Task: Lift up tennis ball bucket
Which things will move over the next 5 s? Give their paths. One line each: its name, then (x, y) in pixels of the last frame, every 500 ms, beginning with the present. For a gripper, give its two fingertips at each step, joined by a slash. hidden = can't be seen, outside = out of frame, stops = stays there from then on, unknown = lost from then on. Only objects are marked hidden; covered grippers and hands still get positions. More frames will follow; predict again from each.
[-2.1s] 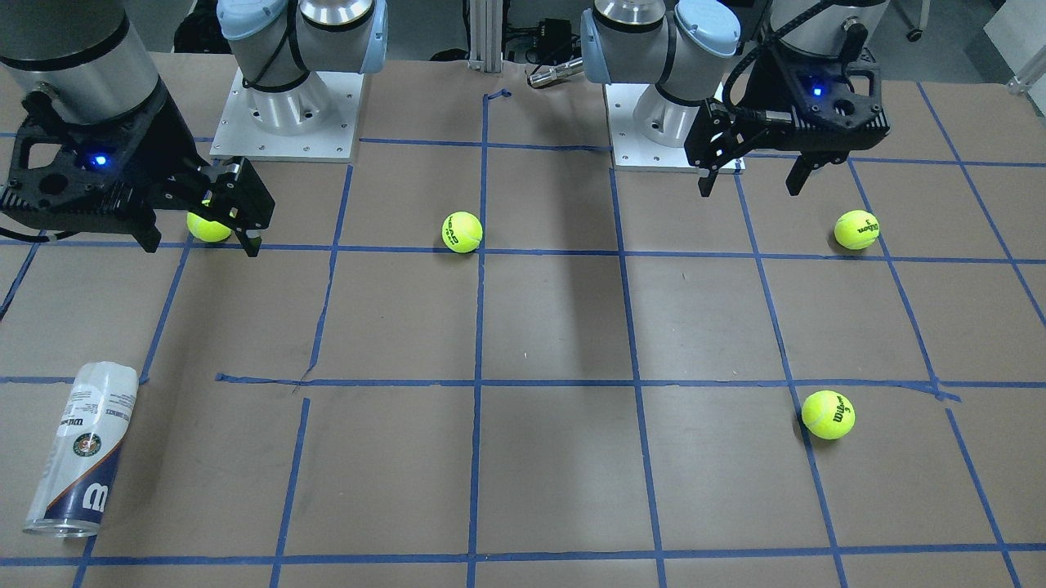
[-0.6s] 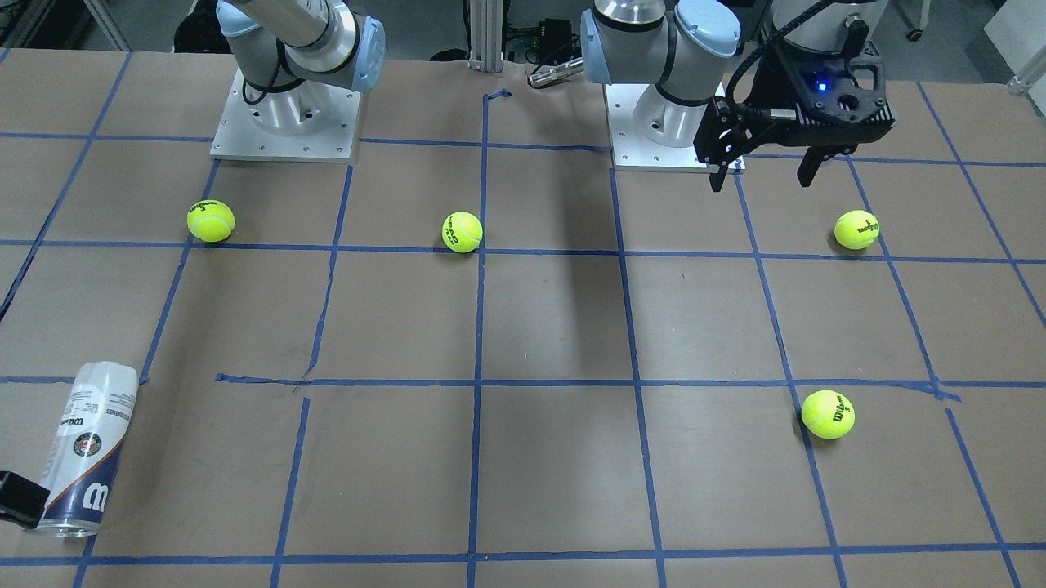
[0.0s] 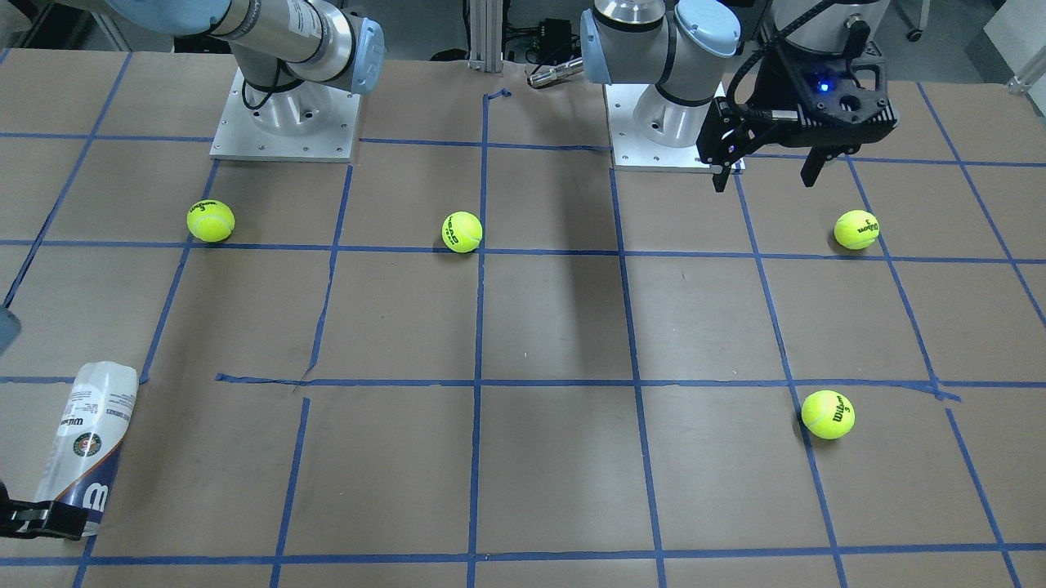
clear Wilson tennis ball can: (83, 449) (85, 450) (87, 450) (148, 431) (268, 392) (386, 353) (429, 365) (471, 378) (506, 387) (515, 388) (517, 385)
robot's left gripper: (801, 183)/(721, 189) (802, 183)/(721, 189) (806, 182)/(724, 189) (828, 179)/(747, 189) (839, 175)/(758, 185) (930, 174)/(849, 187) (964, 179)/(891, 192) (962, 177)/(889, 190) (961, 177)/(888, 189) (959, 179)/(886, 190) (904, 219)/(839, 222)
robot's right gripper: (78, 534)/outside (92, 526)/(19, 525) (102, 522)/(40, 524) (111, 505)/(46, 520) (292, 426)/(234, 465) (467, 359)/(439, 409) (575, 346)/(577, 392) (573, 356)/(581, 399) (570, 358)/(577, 401) (576, 345)/(583, 400) (498, 328)/(477, 392)

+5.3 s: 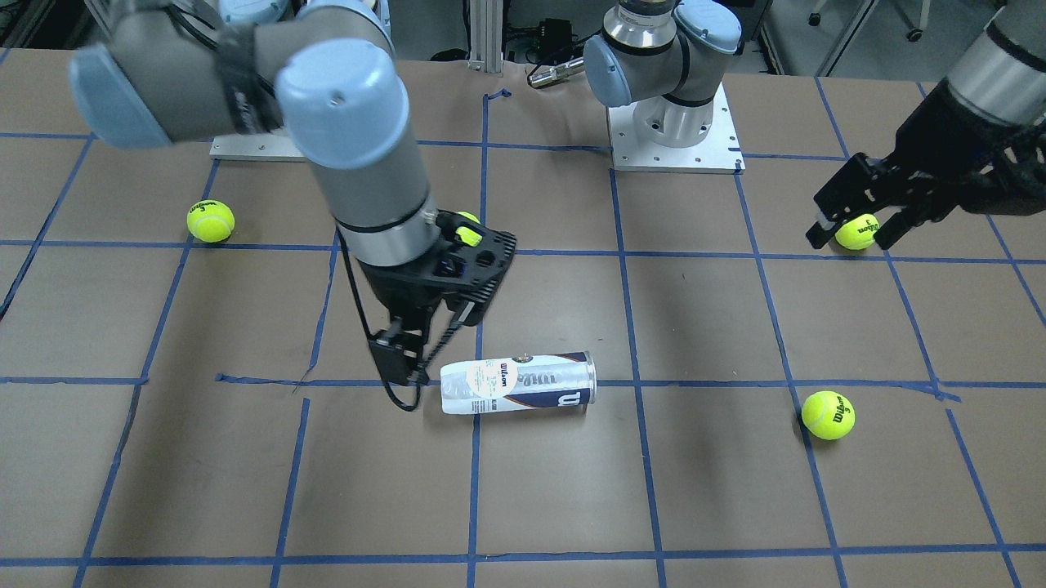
clear Wilson tennis ball can: (518, 384) (518, 384) (518, 384) (518, 384) (518, 384) (517, 385) (542, 403) (577, 427) (601, 446) (590, 447) (580, 447)
robot's left gripper: (839, 272)/(783, 269) (725, 353)/(675, 347) (652, 380)/(609, 374) (613, 378)/(573, 374) (582, 368)/(542, 365) (564, 365)/(535, 363) (559, 394)/(554, 396) (590, 433)/(589, 433) (578, 425)/(575, 425) (560, 430)/(558, 429) (563, 425)/(549, 422)
robot's right gripper: (418, 289)/(375, 352) (332, 206)/(252, 249) (304, 205)/(211, 216) (283, 210)/(190, 212) (268, 205)/(177, 203) (265, 203)/(179, 191) (262, 203)/(175, 191) (244, 195)/(154, 181) stops

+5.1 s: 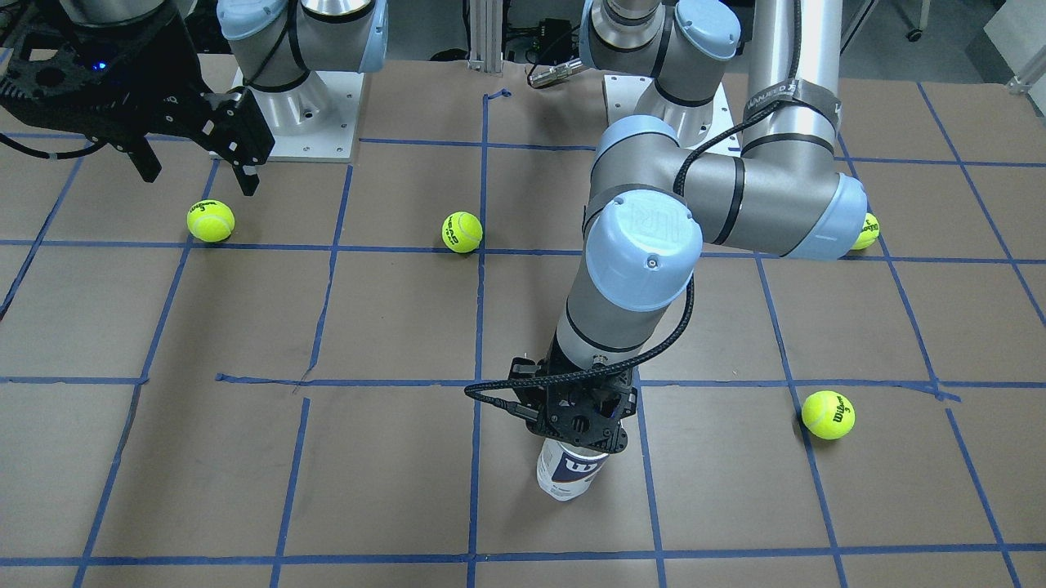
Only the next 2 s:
robot's left gripper: (569, 424)/(542, 417) (603, 386)/(522, 370) (718, 312)/(627, 306) (781, 240)/(698, 243) (793, 211)/(714, 215)

